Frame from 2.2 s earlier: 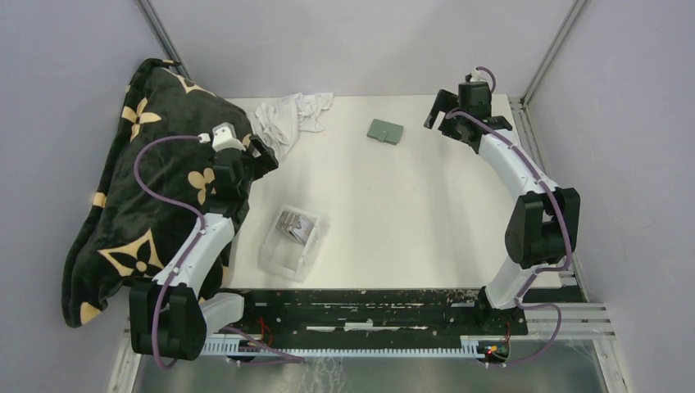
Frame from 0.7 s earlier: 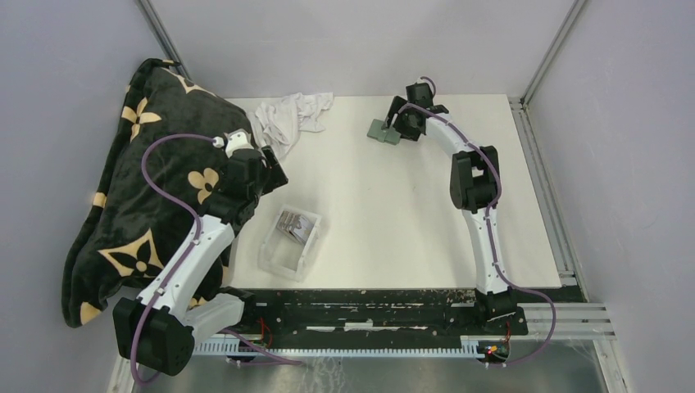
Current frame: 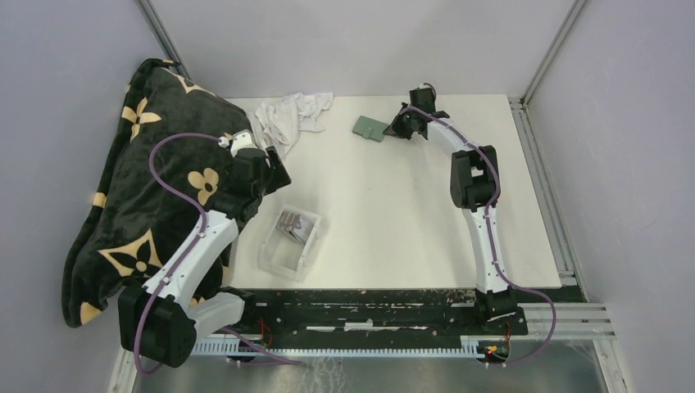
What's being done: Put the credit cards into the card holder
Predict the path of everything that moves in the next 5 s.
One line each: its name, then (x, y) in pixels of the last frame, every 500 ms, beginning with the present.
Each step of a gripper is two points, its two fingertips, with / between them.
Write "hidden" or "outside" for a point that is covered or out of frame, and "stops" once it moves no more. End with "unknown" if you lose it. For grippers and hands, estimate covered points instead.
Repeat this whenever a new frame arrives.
green card holder: (370, 128) (375, 145) (378, 167) (383, 184) (391, 185) (391, 185) (391, 183) stops
robot's left gripper: (258, 182)/(283, 171) (283, 170)/(307, 161) (330, 155)/(353, 151) (351, 146)/(373, 144) (368, 162)/(387, 161) (372, 166)/(387, 166) (373, 175)/(386, 175) (373, 183)/(386, 183) (379, 195)/(392, 196) (364, 165)/(382, 166) (361, 164)/(375, 164)
robot's right gripper: (386, 133)/(386, 133) (386, 144)/(386, 144) (391, 171)/(391, 171) (399, 185)/(399, 185) (409, 177)/(415, 180) (416, 188)/(417, 188) (409, 183)/(409, 183) (404, 164)/(404, 164) (396, 157)/(398, 158) (412, 154)/(416, 155) (415, 173)/(419, 173)

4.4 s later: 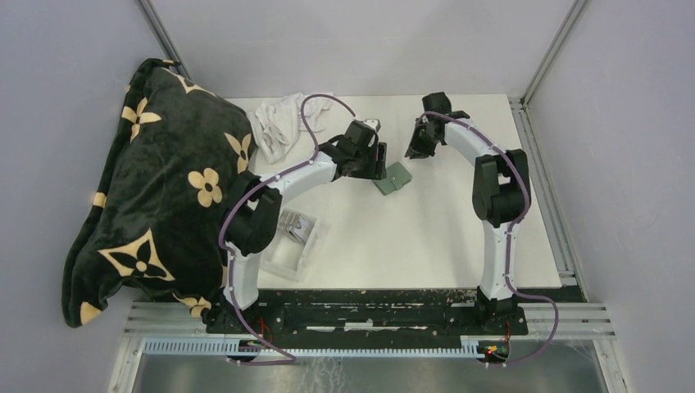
robot's left gripper: (367, 174)/(384, 176) (359, 159)/(374, 159) (365, 167)/(377, 167) (368, 174)/(378, 175) (367, 186)/(377, 186) (363, 192)/(374, 191) (366, 188)/(377, 185) (366, 191)/(377, 187) (368, 193)/(379, 188) (370, 190)/(381, 185) (376, 184)/(387, 179)
robot's right gripper: (407, 155)/(410, 157) (417, 169)/(421, 170) (411, 182)/(414, 182) (409, 182)/(412, 182) (408, 173)/(412, 173) (400, 169)/(409, 168) (384, 165)/(394, 164) (386, 176)/(398, 174) (389, 179)/(398, 177) (393, 179)/(398, 178) (398, 179)/(402, 178)

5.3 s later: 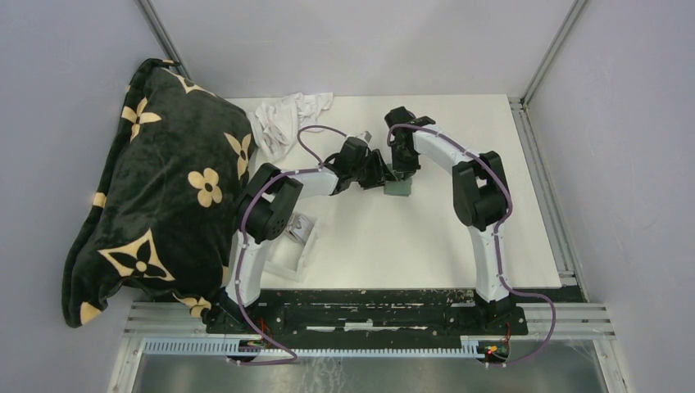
robot's left gripper: (385, 183)/(395, 180) (390, 181)/(390, 181) (391, 181)/(391, 181) (388, 181)/(393, 179) (376, 164)/(388, 163) (324, 156)/(343, 155) (278, 189)/(298, 185) (263, 205)/(283, 199) (259, 207)/(279, 202) (254, 210)/(274, 205) (255, 212)/(275, 206)
robot's right gripper: (401, 178)/(404, 178) (406, 177)/(408, 178) (419, 179)/(421, 179) (431, 181)/(440, 184) (429, 157)/(444, 160) (393, 141)/(423, 144) (333, 185)/(359, 183) (307, 216)/(329, 216) (300, 228)/(324, 227) (307, 231)/(321, 231) (312, 231)/(319, 230)

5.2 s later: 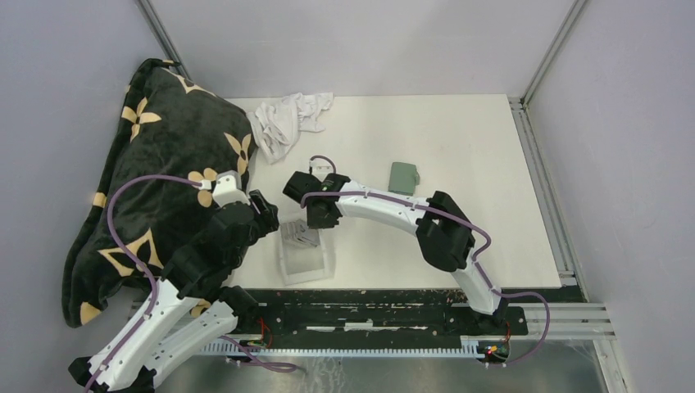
clear plastic card box: (305, 250) (314, 220) (328, 200) (341, 192) (344, 190) stops
silver card with black stripe: (303, 236) (312, 208) (326, 188) (337, 181) (341, 179) stops
robot's left gripper: (256, 212)/(275, 206) (266, 214)/(285, 209) (284, 213)/(303, 209) (299, 212)/(314, 207) (305, 210)/(319, 205) (299, 212)/(324, 200) (299, 206)/(321, 193) (302, 205)/(323, 192) (303, 203)/(323, 190) stops
robot's right gripper: (319, 225)/(323, 225) (328, 199)/(332, 198) (337, 176)/(342, 174) (352, 167)/(357, 164) (353, 173)/(370, 164) (347, 157)/(367, 147) (331, 165)/(350, 157) (326, 167)/(345, 164) (326, 169)/(344, 168) (328, 171)/(343, 171) (331, 173)/(341, 173)

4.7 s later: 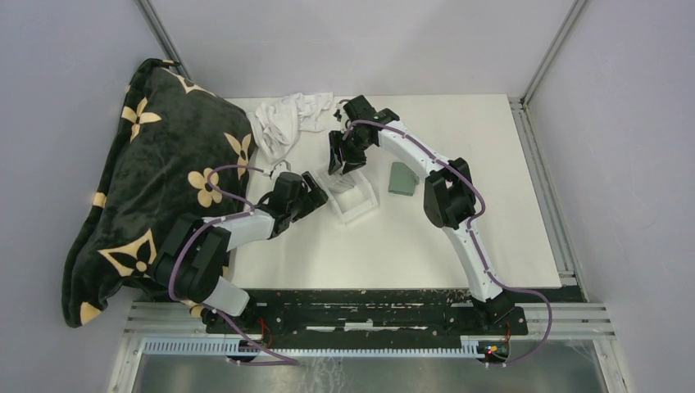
silver card with black stripe: (343, 180) (343, 179) (343, 179) (343, 178) (345, 175) (348, 169) (355, 165) (363, 192) (359, 214) (354, 214) (349, 215)
robot's left gripper: (307, 207)/(326, 195) (308, 205)/(327, 193) (308, 204)/(327, 192) (308, 204)/(327, 192) (308, 202)/(327, 190) (306, 197)/(326, 185) (302, 181)/(324, 171) (330, 181)/(349, 183) (345, 193)/(356, 201) (344, 201)/(351, 206) (347, 210)/(349, 212)
robot's right gripper: (329, 173)/(342, 172) (332, 173)/(340, 173) (333, 172)/(339, 172) (333, 172)/(337, 172) (339, 170)/(339, 170) (351, 167)/(351, 167) (360, 156)/(360, 156) (371, 185)/(371, 185) (367, 204)/(367, 204) (362, 206)/(362, 206) (359, 200)/(359, 200)

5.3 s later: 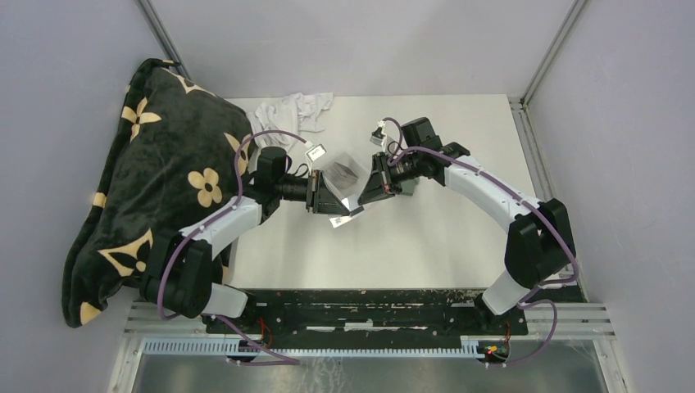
silver card with black stripe: (346, 215) (348, 198) (351, 182) (355, 176) (354, 176) (353, 176) (365, 176) (390, 178) (405, 181) (414, 182) (421, 181)
robot's left gripper: (348, 211)/(349, 212) (350, 204)/(350, 204) (355, 179)/(355, 179) (357, 174)/(357, 174) (355, 173)/(355, 173) (356, 172)/(356, 172) (346, 178)/(349, 171) (328, 195)/(335, 190) (327, 199)/(333, 195) (331, 192)/(338, 188) (337, 188)/(342, 185)
robot's right gripper: (359, 201)/(359, 201) (361, 197)/(365, 198) (364, 191)/(372, 194) (360, 177)/(366, 181) (359, 167)/(363, 170) (358, 165)/(358, 165) (369, 153)/(369, 153) (392, 156)/(392, 156) (405, 170)/(405, 170) (412, 173)/(412, 173) (422, 170)/(422, 170)

